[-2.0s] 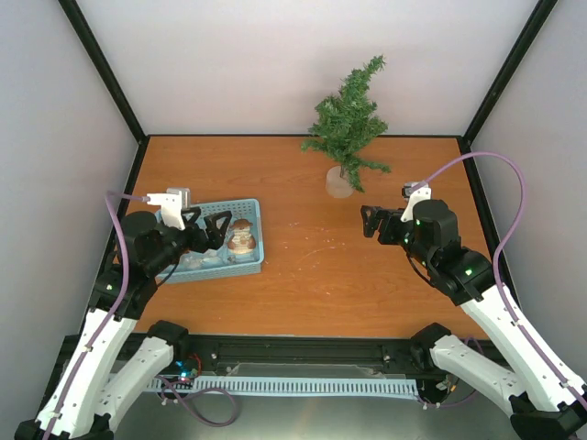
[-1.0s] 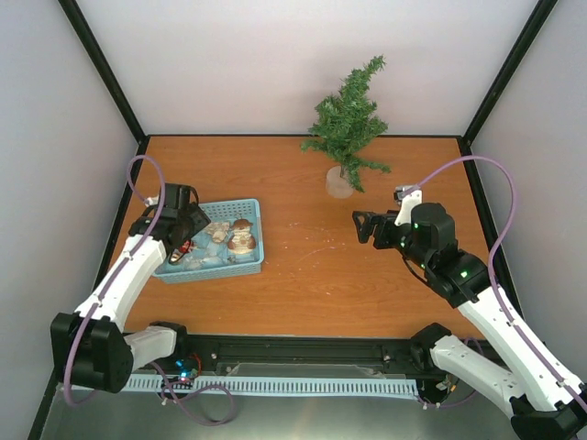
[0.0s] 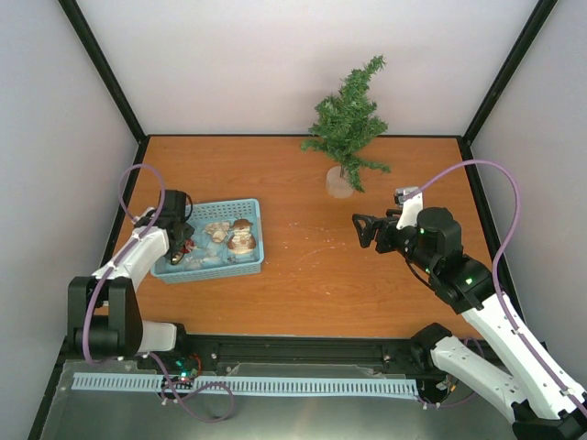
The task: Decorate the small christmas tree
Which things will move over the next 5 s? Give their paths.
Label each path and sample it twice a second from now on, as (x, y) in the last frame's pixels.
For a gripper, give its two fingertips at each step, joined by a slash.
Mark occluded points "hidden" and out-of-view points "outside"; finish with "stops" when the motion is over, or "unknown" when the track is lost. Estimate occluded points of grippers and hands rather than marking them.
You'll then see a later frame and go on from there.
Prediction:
clear wire string lights: (202, 258) (201, 257) (203, 252) (206, 244) (208, 235) (211, 227) (214, 219) (217, 213) (219, 214) stops
robot's left gripper: (168, 246)/(178, 234) (174, 240)/(174, 240) (168, 187)/(168, 187) (190, 112)/(191, 112) (195, 107)/(195, 107) (194, 106)/(195, 106) (185, 101)/(185, 101) (180, 102)/(180, 102) (174, 103)/(174, 103) (170, 105)/(170, 105) (164, 111)/(164, 111)
robot's right gripper: (354, 216)/(387, 212) (358, 216)/(391, 211) (363, 204)/(395, 201) (345, 172)/(371, 164) (281, 206)/(300, 192) (275, 251)/(293, 230) (252, 259)/(269, 239) (238, 263)/(255, 242) (233, 265)/(248, 247) (231, 256)/(241, 246) (250, 247)/(251, 246)

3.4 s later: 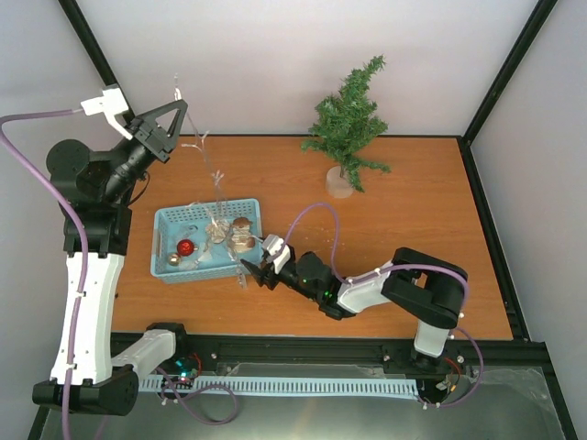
clear wire string lights: (216, 213) (218, 213) (220, 214) (222, 215) (224, 216) (225, 216) (227, 217) (229, 218) (231, 219) stops
robot's left gripper: (182, 102)/(182, 102) (175, 103)/(175, 103) (171, 105)/(171, 105) (167, 108)/(168, 108) (127, 132)/(127, 132) (146, 150)/(146, 150) (229, 167)/(237, 168) (287, 183)/(293, 202) (328, 222)/(332, 244) (322, 243)/(324, 249) (319, 238)/(321, 244)
robot's right gripper: (241, 261)/(257, 240) (233, 267)/(250, 245) (230, 256)/(241, 245) (240, 253)/(240, 253) (322, 204)/(323, 204) (437, 177)/(438, 177) (443, 150)/(444, 149) (404, 136)/(405, 136) (427, 86)/(428, 86) (450, 85)/(451, 84) (445, 106)/(447, 106)

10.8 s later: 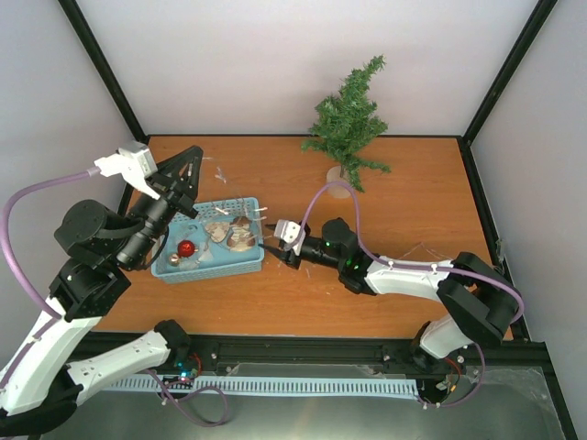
clear wire string lights: (255, 229) (266, 226) (277, 223) (287, 220) (298, 217) (309, 214) (320, 211) (331, 208) (342, 205) (352, 202) (363, 199)
robot's left gripper: (202, 148)/(202, 148) (195, 153)/(195, 153) (195, 154)/(195, 154) (196, 155)/(196, 155) (200, 157)/(200, 157) (210, 172)/(210, 172) (242, 194)/(242, 194) (275, 212)/(292, 229) (273, 223)/(287, 244) (274, 236)/(285, 251) (276, 246)/(281, 253)
robot's right gripper: (259, 245)/(265, 228) (273, 228)/(280, 217) (259, 249)/(266, 234) (267, 244)/(275, 228) (262, 257)/(270, 237) (285, 221)/(286, 220) (361, 154)/(361, 153) (380, 112)/(381, 112) (404, 98)/(405, 97) (423, 92)/(424, 91) (426, 93)/(427, 93)

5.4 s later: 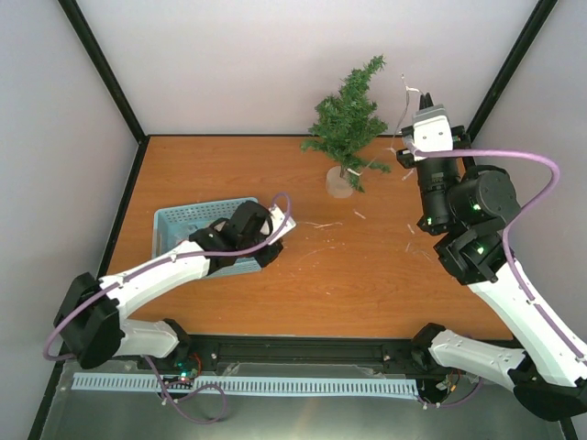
clear wire string lights: (371, 197) (367, 201) (363, 206) (359, 210) (355, 215) (351, 219) (347, 223) (343, 228) (339, 232) (335, 237) (331, 241)
robot's left gripper: (281, 241)/(281, 241) (289, 177)/(289, 177) (315, 148)/(315, 148) (335, 108)/(335, 109) (350, 93)/(350, 93) (326, 161)/(327, 161) (319, 166)/(319, 166) (316, 166)/(316, 166) (318, 169)/(318, 169) (317, 175)/(317, 175) (317, 182)/(317, 182)
robot's right gripper: (425, 96)/(426, 96) (433, 97)/(434, 96) (452, 63)/(454, 63) (478, 40)/(480, 40) (432, 93)/(436, 92) (377, 195)/(399, 189) (372, 195)/(401, 187) (384, 217)/(411, 224) (392, 227)/(425, 242) (368, 268)/(401, 272) (366, 247)/(387, 239)

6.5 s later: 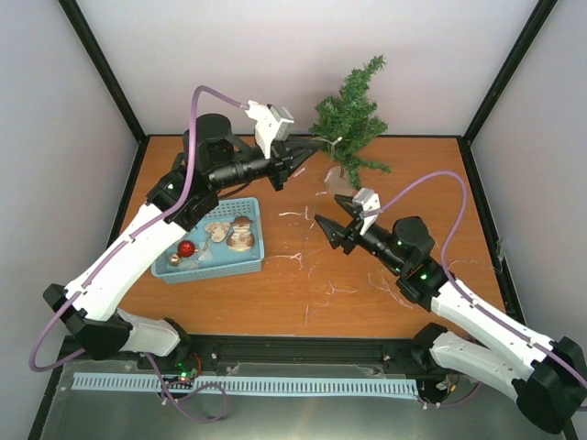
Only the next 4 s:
clear wire string lights: (319, 254) (328, 249) (337, 245) (346, 240) (355, 236) (365, 237) (375, 239) (379, 239) (382, 238)
robot's left gripper: (316, 145)/(316, 145) (315, 130)/(315, 130) (319, 131)/(319, 131) (322, 134)/(322, 135) (328, 152)/(332, 156) (310, 177)/(322, 191) (300, 232)/(306, 245) (287, 254)/(292, 267) (279, 260)/(282, 270)
robot's right gripper: (316, 216)/(335, 197) (315, 223)/(331, 207) (307, 218)/(314, 209) (330, 205)/(330, 204) (391, 176)/(392, 176) (434, 153)/(435, 153) (439, 147)/(440, 147) (435, 155)/(436, 155) (437, 155)/(438, 155)

